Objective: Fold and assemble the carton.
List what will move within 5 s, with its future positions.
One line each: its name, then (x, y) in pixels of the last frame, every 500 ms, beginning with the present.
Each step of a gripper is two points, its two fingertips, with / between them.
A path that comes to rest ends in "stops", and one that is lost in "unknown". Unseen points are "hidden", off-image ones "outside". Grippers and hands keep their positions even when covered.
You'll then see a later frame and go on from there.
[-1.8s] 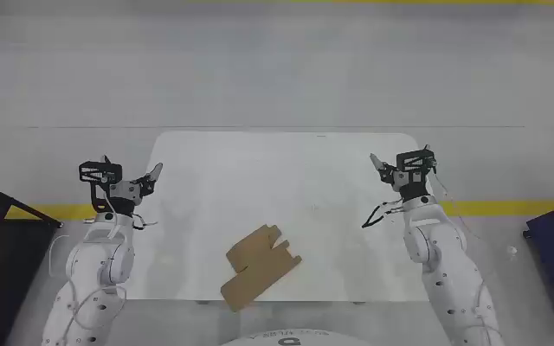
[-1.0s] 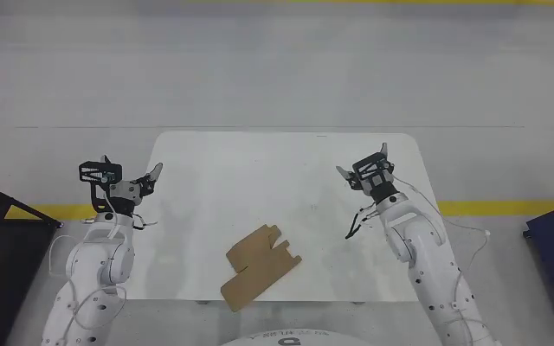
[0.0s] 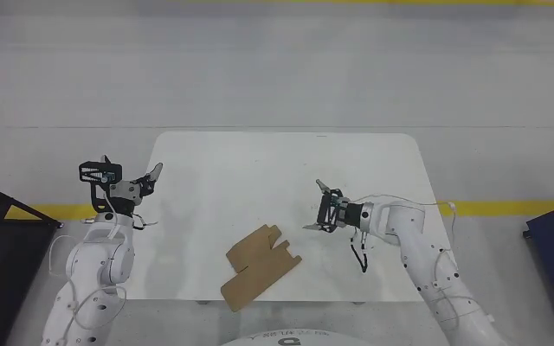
brown cardboard carton: (259, 266) (259, 266) (258, 266) (249, 269) (242, 272) stops
robot's left gripper: (106, 158)/(165, 165) (106, 158)/(165, 165) (106, 158)/(165, 165) (106, 158)/(165, 165) (106, 158)/(165, 165) (108, 161)/(168, 172) (130, 169)/(183, 195) (187, 211)/(205, 257) (212, 237)/(213, 282) (222, 287)/(205, 322) (239, 301)/(214, 333)
robot's right gripper: (304, 230)/(315, 182) (297, 244)/(296, 197) (289, 254)/(284, 208) (280, 257)/(274, 211) (270, 251)/(267, 202) (301, 246)/(311, 189) (306, 251)/(317, 194) stops

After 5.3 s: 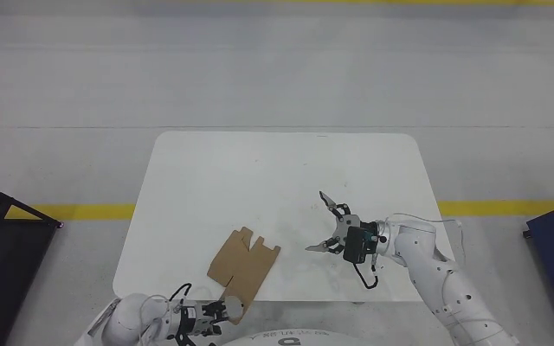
brown cardboard carton: (242, 272) (243, 271) (229, 254) (217, 246) (221, 232) (228, 217) (227, 183) (234, 189) (239, 205) (239, 193) (247, 169)
robot's left gripper: (243, 305)/(218, 333) (236, 315)/(235, 316) (231, 290)/(231, 290) (222, 254)/(222, 254) (214, 206)/(215, 207) (211, 200)/(212, 200) (197, 167)/(197, 168) (214, 178)/(215, 179) (220, 194)/(220, 195) (218, 196)/(219, 197) (153, 160)/(177, 214)
robot's right gripper: (306, 251)/(317, 194) (306, 251)/(317, 194) (306, 251)/(317, 194) (306, 251)/(317, 194) (301, 253)/(311, 192) (301, 258)/(306, 193) (291, 249)/(289, 184) (260, 232)/(267, 171) (249, 215)/(257, 172) (246, 202)/(246, 202) (287, 162)/(287, 162)

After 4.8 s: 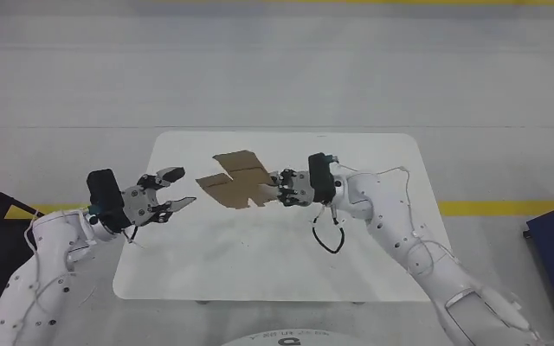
brown cardboard carton: (240, 181) (258, 151) (277, 121) (295, 91) (304, 88) (307, 87) (305, 88) (308, 92) (304, 92) (296, 112) (288, 133)
robot's left gripper: (181, 166)/(197, 202) (151, 158)/(177, 218) stops
robot's right gripper: (257, 184)/(257, 183) (297, 156)/(297, 155) (320, 94)/(320, 93) (310, 90)/(309, 90) (325, 78)/(324, 79) (304, 105)/(304, 105) (307, 102)/(307, 102) (317, 95)/(317, 95) (321, 92)/(321, 93) (318, 97)/(318, 97) (297, 151)/(298, 151)

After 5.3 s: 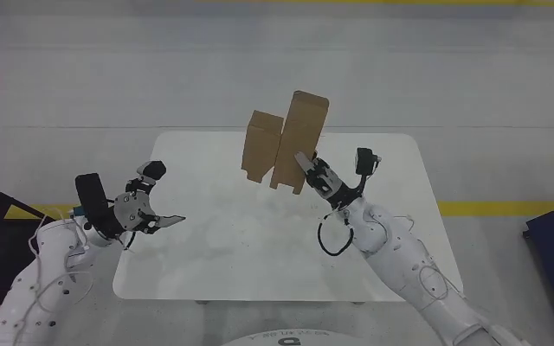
brown cardboard carton: (283, 145) (273, 156) (262, 168) (262, 161) (246, 179) (244, 195) (244, 203) (243, 203) (240, 199) (236, 195) (233, 195)
robot's left gripper: (161, 162)/(185, 222) (191, 174)/(205, 234) (191, 174)/(205, 234) (201, 178)/(212, 234) (219, 181)/(222, 210) (219, 187)/(220, 216) (220, 204)/(220, 207) (215, 197)/(215, 197) (213, 189)/(213, 189) (215, 189)/(216, 189) (218, 181)/(218, 181)
robot's right gripper: (297, 151)/(297, 151) (286, 162)/(286, 161) (279, 173)/(279, 173) (283, 160)/(283, 160) (262, 184)/(262, 184) (261, 197)/(261, 196) (257, 203)/(257, 203) (259, 202)/(259, 198) (263, 199)/(273, 164) (246, 210)/(259, 172) (236, 236)/(247, 192)

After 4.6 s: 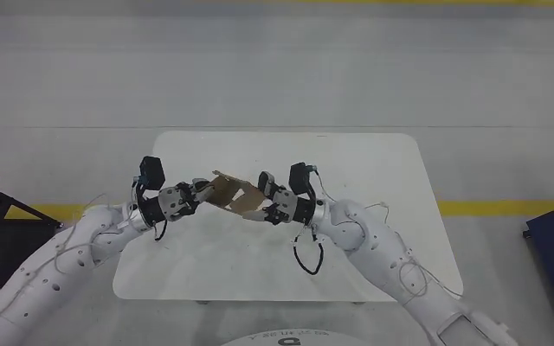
brown cardboard carton: (235, 195) (233, 195) (213, 181) (211, 179) (221, 183) (226, 183) (226, 181) (222, 189) (219, 196) (220, 205) (221, 215)
robot's left gripper: (216, 187)/(216, 187) (215, 180)/(215, 180) (173, 170)/(173, 170) (183, 176)/(183, 177) (195, 182)/(195, 182) (197, 182)/(197, 183) (149, 158)/(159, 204) (187, 187)/(202, 255) (195, 197)/(203, 248) (208, 211)/(211, 239) (217, 232)/(217, 242)
robot's right gripper: (244, 217)/(256, 177) (239, 232)/(250, 188) (269, 196)/(284, 160) (242, 194)/(264, 160) (247, 191)/(253, 173) (250, 188)/(250, 187) (251, 186)/(251, 186) (246, 194)/(246, 193) (245, 200)/(245, 200) (243, 205)/(244, 204) (242, 206)/(242, 206)

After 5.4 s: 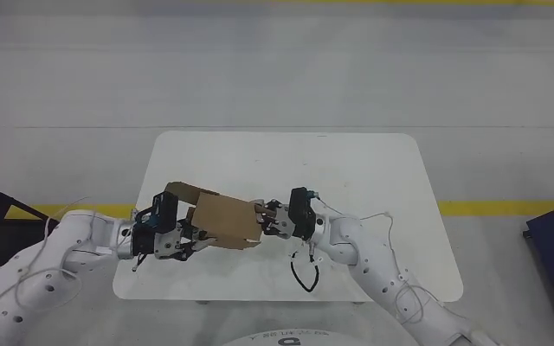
brown cardboard carton: (222, 218) (220, 217) (202, 207) (206, 226) (210, 229) (212, 233) (219, 246) (223, 244) (222, 240) (213, 227) (197, 202)
robot's left gripper: (219, 239)/(219, 241) (215, 233)/(215, 233) (194, 215)/(194, 215) (207, 247)/(207, 248) (210, 251)/(210, 252) (208, 256)/(208, 257) (214, 262)/(213, 263) (213, 264)/(213, 265) (222, 258)/(222, 259) (212, 247)/(212, 248) (198, 217)/(198, 218)
robot's right gripper: (242, 208)/(243, 208) (240, 212)/(240, 211) (272, 231)/(275, 183) (260, 176)/(270, 150) (254, 207)/(256, 176) (266, 178)/(269, 159) (240, 223)/(243, 198) (248, 214)/(253, 180) (235, 239)/(242, 199) (272, 206)/(274, 165) (269, 198)/(274, 160)

